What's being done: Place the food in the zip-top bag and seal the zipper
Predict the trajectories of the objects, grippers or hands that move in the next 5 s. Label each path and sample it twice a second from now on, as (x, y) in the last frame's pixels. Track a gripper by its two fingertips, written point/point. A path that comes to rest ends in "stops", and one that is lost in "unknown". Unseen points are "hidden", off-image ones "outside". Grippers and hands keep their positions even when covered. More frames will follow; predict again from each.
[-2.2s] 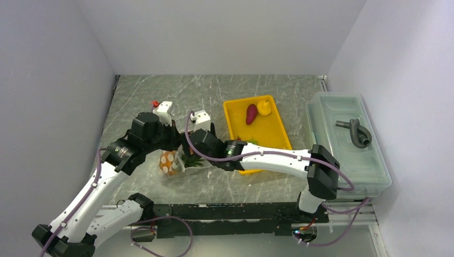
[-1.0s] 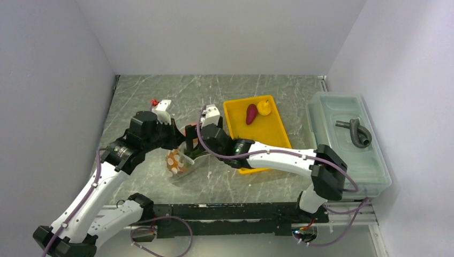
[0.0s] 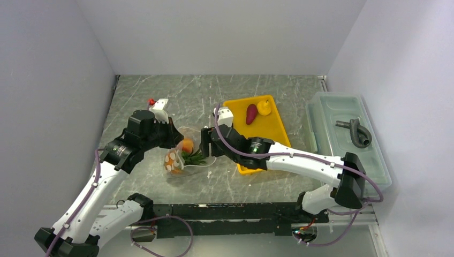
clear zip-top bag: (188, 151) (191, 148) (195, 145) (196, 146) (195, 147) (194, 148) stops
toy pineapple: (182, 160) (186, 156) (191, 151) (196, 151) (195, 151) (193, 151) stops
orange peach: (187, 146) (192, 142) (197, 139) (203, 140) (203, 140) (201, 139) (199, 138) stops
yellow pear: (264, 108) (264, 108) (264, 108) (264, 108) (264, 108) (264, 108) hidden (264, 108) (264, 108) (260, 109) (248, 110)
robot's left gripper: (183, 137)/(183, 137) (183, 137)/(183, 137) (182, 123)/(182, 123) (186, 136)/(186, 136) (186, 136)/(186, 136) (184, 137)/(184, 137) (182, 136)/(182, 136) stops
robot's right gripper: (201, 145)/(217, 141) (211, 143)/(211, 143) (214, 134)/(214, 134) (215, 148)/(217, 147) (216, 140)/(230, 137) (233, 118)/(251, 116) (249, 108)/(267, 107) (256, 103)/(272, 103) (259, 105)/(273, 106) (262, 106)/(267, 106) (267, 95)/(272, 96)

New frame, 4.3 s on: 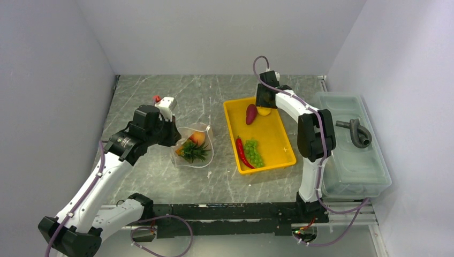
orange peach: (198, 138) (198, 137) (197, 137) (197, 137) (197, 137) (197, 137) hidden hidden hidden (186, 136) (188, 137)
yellow pear: (264, 109) (253, 109) (242, 110) (226, 122) (206, 144) (194, 148) (186, 142) hidden hidden hidden (198, 137)
robot's right gripper: (260, 105)/(269, 106) (265, 102)/(270, 102) (254, 98)/(259, 98) (233, 122)/(238, 119) (208, 150)/(212, 146) (197, 145)/(202, 141) (195, 138)/(201, 135) (198, 130)/(204, 127) (195, 130)/(205, 126) (194, 132)/(210, 126) (199, 124)/(217, 118)

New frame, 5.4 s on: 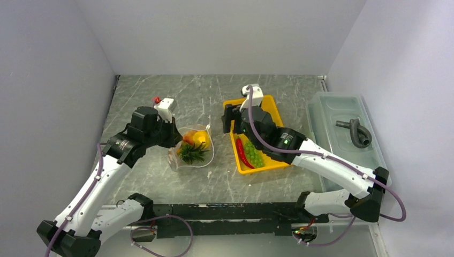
purple sweet potato: hidden hidden (250, 114) (250, 114) (250, 114) (250, 115) (251, 114) (253, 110) (245, 113) (225, 129) (207, 143)
robot's right gripper: (223, 116)/(241, 113) (242, 113)/(260, 113) (246, 118)/(264, 119) (246, 116)/(263, 118) (244, 111)/(258, 113) (244, 112)/(256, 114) (247, 113)/(255, 115) (252, 105)/(260, 107) (248, 108)/(257, 108) (223, 130)/(230, 126) (202, 147)/(208, 140)

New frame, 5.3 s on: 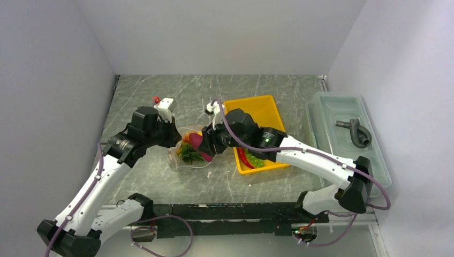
purple sweet potato: (200, 147) (196, 147) (193, 146) (191, 143) (190, 141) stops
robot's right gripper: (198, 148)/(205, 142) (191, 148)/(199, 144) (191, 142)/(201, 141) (189, 138)/(198, 140) (187, 136)/(196, 137) (180, 131)/(194, 134) (180, 131)/(194, 134) (190, 132)/(204, 133) (217, 132)/(231, 132) (240, 137)/(250, 136) (249, 145)/(253, 145)

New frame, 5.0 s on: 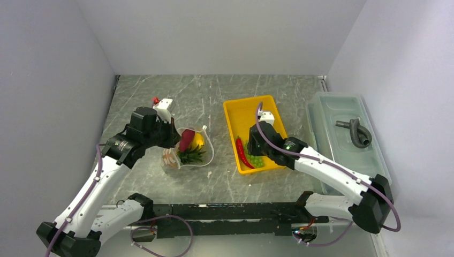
green grape bunch: (253, 153) (253, 153) (253, 153) (255, 153) (258, 153) (258, 153) (258, 153) (258, 153) (259, 149) (260, 144) (255, 134)
robot's right gripper: (248, 146)/(253, 146) (244, 152)/(248, 151) (242, 153)/(246, 153) (242, 152)/(248, 152) (244, 145)/(254, 145) (251, 141)/(266, 142) (251, 148)/(267, 149) (252, 150)/(264, 150) (258, 146)/(259, 147) (263, 141)/(264, 141) (259, 132)/(259, 132)

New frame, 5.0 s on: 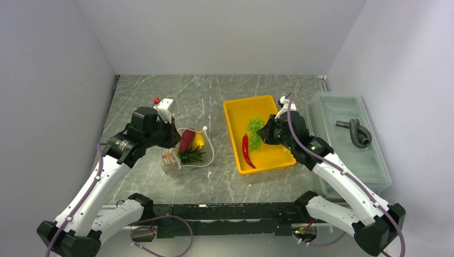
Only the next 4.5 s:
green grape bunch: (255, 133) (231, 134) (210, 136) (195, 141) (192, 149) (188, 149) (183, 148) stops
robot's right gripper: (259, 132)/(260, 132) (232, 133)/(233, 133) (213, 133)/(213, 133) (197, 140)/(197, 140) (196, 148)/(196, 148) (195, 152)/(195, 152) (185, 145)/(185, 145) (183, 146)/(188, 147) (187, 141)/(195, 141) (217, 133)/(227, 133)

